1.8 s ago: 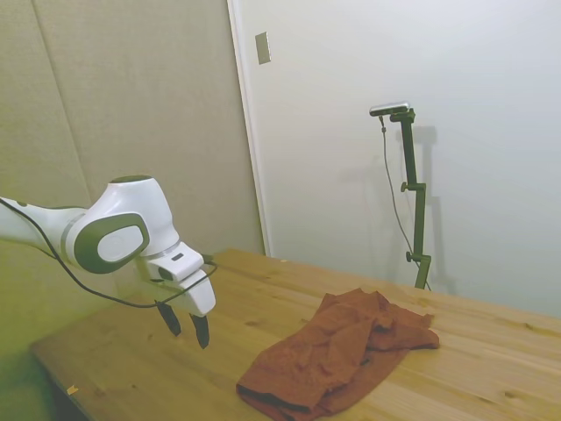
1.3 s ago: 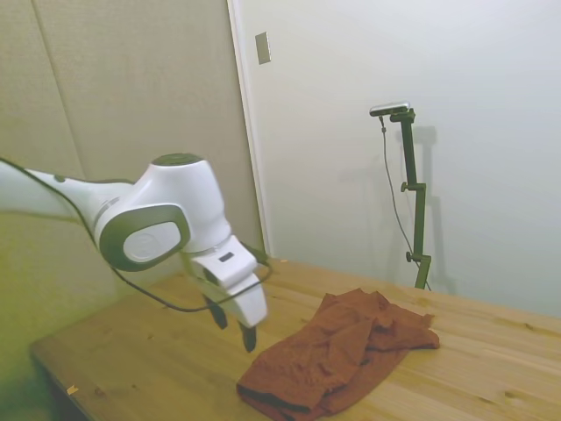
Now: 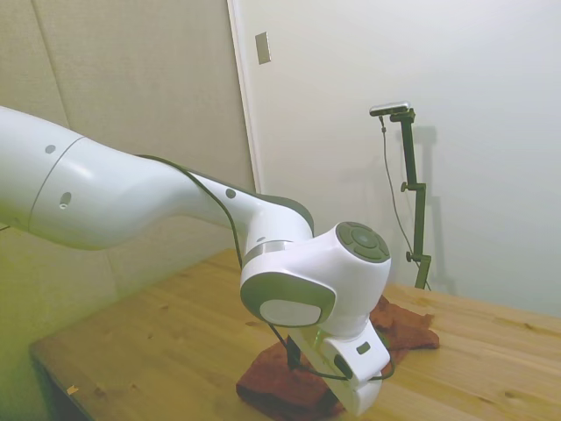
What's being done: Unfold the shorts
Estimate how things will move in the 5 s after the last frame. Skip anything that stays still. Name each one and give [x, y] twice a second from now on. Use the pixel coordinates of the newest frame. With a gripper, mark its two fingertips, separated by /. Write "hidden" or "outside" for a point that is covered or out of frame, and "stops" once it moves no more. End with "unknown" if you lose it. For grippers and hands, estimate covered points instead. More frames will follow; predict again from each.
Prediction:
rust-brown shorts: [333, 354] [333, 354] [333, 354] [330, 355] [320, 353] [310, 351] stops
gripper: [324, 407]/[296, 368] [317, 399]/[298, 374] [311, 391]/[303, 381] [282, 357]/[282, 357] [240, 325]/[240, 325] [225, 313]/[225, 313] [223, 308]/[215, 305] [238, 297]/[222, 289] [296, 301]/[280, 283] [356, 351]/[347, 323] [374, 357]/[363, 329]

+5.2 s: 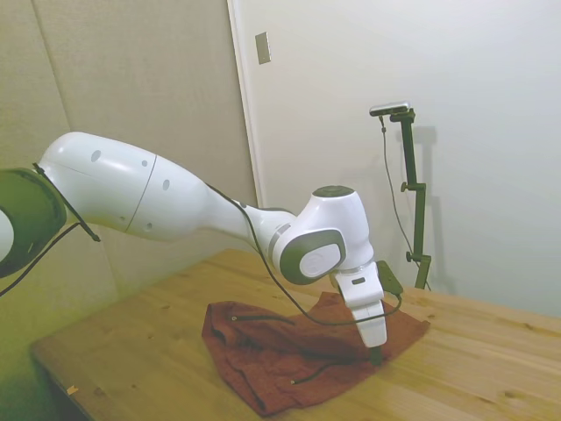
rust-brown shorts: [309, 350] [309, 350] [309, 350] [309, 350] [310, 351] [310, 350] [309, 346] [309, 343] [307, 340] [305, 337] [304, 336]
gripper: [378, 362]/[367, 333] [377, 356]/[365, 330] [371, 355]/[366, 342] [367, 351]/[366, 349] [345, 319]/[345, 318] [312, 295]/[312, 295] [305, 281]/[305, 281] [294, 273]/[294, 273] [285, 270]/[285, 270] [280, 271]/[280, 271] [282, 269]/[279, 266]

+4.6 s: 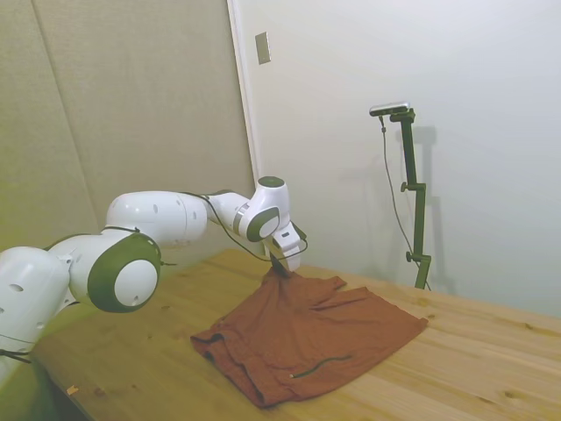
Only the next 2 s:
gripper: [280, 272]/[280, 272] [286, 271]/[282, 267] [279, 274]/[271, 268] [250, 294]/[237, 286] [208, 324]/[194, 314]

